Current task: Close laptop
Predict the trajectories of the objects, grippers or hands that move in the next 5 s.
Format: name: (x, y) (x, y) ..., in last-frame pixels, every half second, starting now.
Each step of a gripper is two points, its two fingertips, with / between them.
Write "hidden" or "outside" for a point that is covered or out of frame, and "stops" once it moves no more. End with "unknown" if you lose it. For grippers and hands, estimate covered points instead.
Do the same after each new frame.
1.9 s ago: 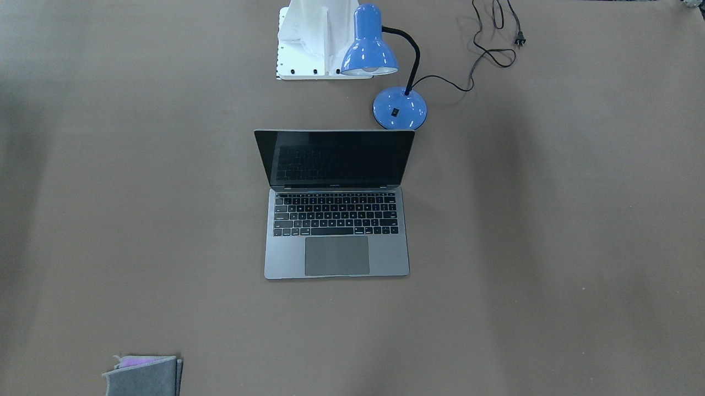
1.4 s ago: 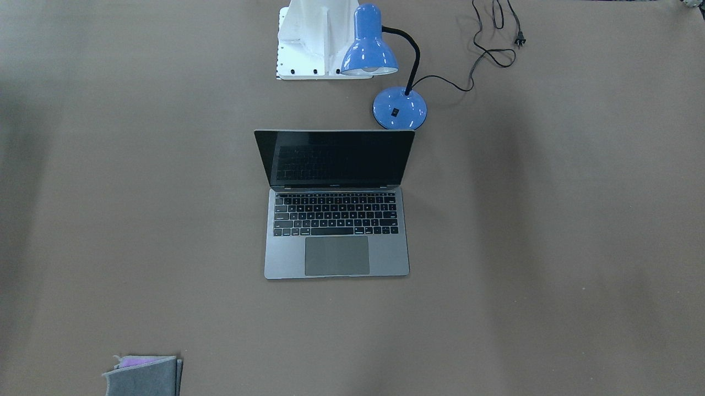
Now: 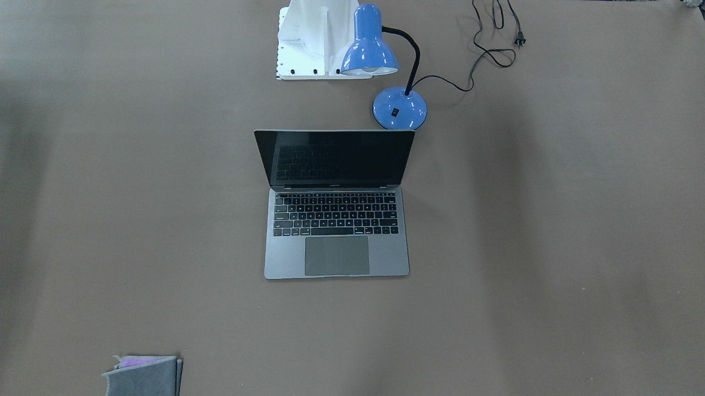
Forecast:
robot's left gripper: outside outside outside outside/(666, 199) (583, 197)/(550, 196) (485, 166)/(478, 165) (449, 146)/(449, 146) (415, 134)/(415, 134) (392, 134)/(392, 134) (378, 137)/(378, 137) (365, 152)/(365, 152)
robot's right gripper: outside outside outside outside (75, 180)/(37, 186) (140, 149)/(131, 151) (183, 129)/(183, 129) (236, 112)/(236, 112) (268, 117)/(268, 117) (291, 134)/(291, 134) (301, 154)/(301, 154)

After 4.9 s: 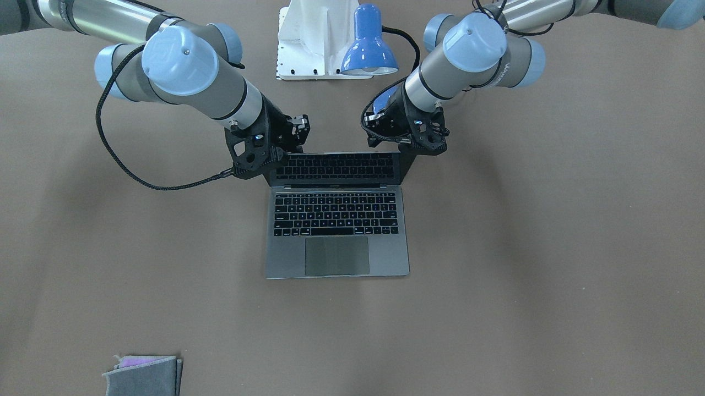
silver laptop: (336, 215) (336, 221) (337, 227) stops
robot's left gripper: (368, 146)/(368, 146) (366, 178)/(366, 178) (373, 203)/(373, 203) (379, 230)/(379, 230) (380, 244)/(380, 244) (383, 250)/(383, 250) (381, 251)/(381, 251) (380, 253)/(380, 253) (381, 254)/(381, 254) (422, 253)/(413, 255) (563, 239)/(524, 243)
robot's right gripper: (302, 151)/(302, 151) (295, 171)/(295, 171) (309, 204)/(309, 204) (311, 228)/(311, 228) (306, 249)/(306, 249) (305, 251)/(305, 251) (305, 249)/(305, 249) (304, 248)/(304, 248) (305, 253)/(305, 253) (274, 253)/(263, 254) (161, 233)/(114, 237)

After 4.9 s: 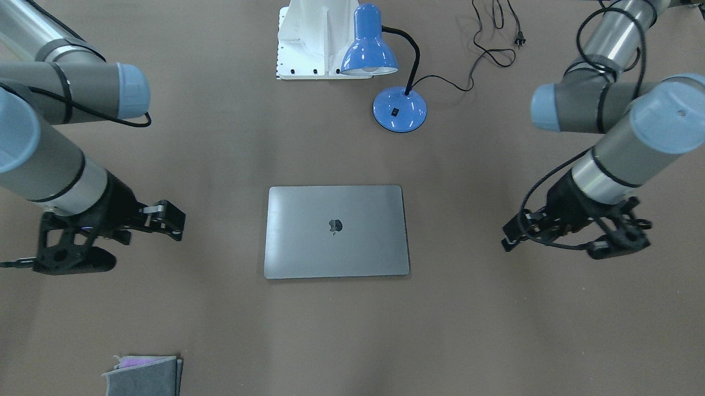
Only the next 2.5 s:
robot's left gripper: (533, 246)/(502, 250) (673, 205)/(626, 206) outside/(699, 177) outside outside outside
robot's right gripper: (185, 237)/(143, 241) (40, 225)/outside outside outside outside outside

